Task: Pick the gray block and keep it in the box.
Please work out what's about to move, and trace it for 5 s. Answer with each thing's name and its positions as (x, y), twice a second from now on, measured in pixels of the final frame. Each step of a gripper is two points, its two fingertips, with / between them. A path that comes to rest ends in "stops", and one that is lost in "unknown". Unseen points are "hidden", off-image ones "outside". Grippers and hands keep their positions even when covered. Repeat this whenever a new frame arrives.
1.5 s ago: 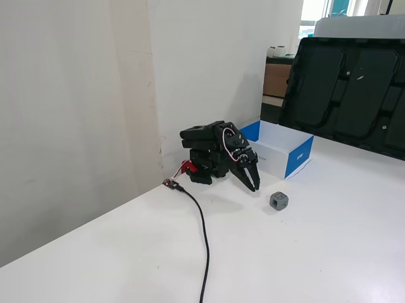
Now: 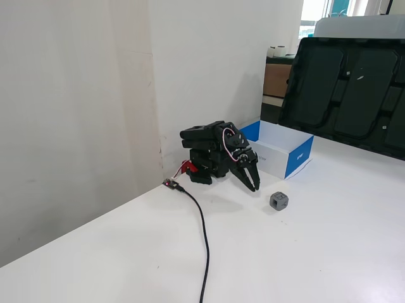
gripper: (256, 191)/(256, 191) (256, 191)/(256, 191) (256, 191)/(256, 191) (261, 181)/(261, 181) (264, 177)/(267, 177) (265, 180)/(275, 181) (268, 187)/(279, 191) (272, 193)/(285, 200) (273, 197)/(286, 204) (274, 201)/(284, 208) (274, 202)/(281, 206)

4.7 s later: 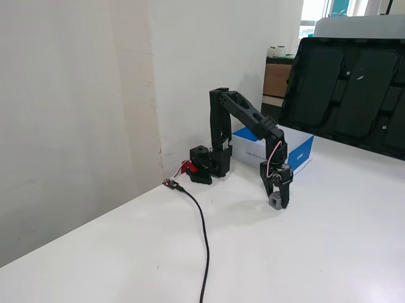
gray block: (277, 200) (279, 199) (303, 169) (301, 145) (291, 123) hidden hidden hidden hidden hidden hidden
gripper: (274, 201)/(282, 207) (277, 201)/(285, 205) (301, 174)/(311, 175) (301, 145)/(311, 142) (287, 127)/(294, 123) (279, 126)/(289, 119) (280, 133)/(280, 133) (276, 153)/(276, 153) (261, 180)/(261, 180) (261, 184)/(261, 184) (256, 190)/(256, 190)

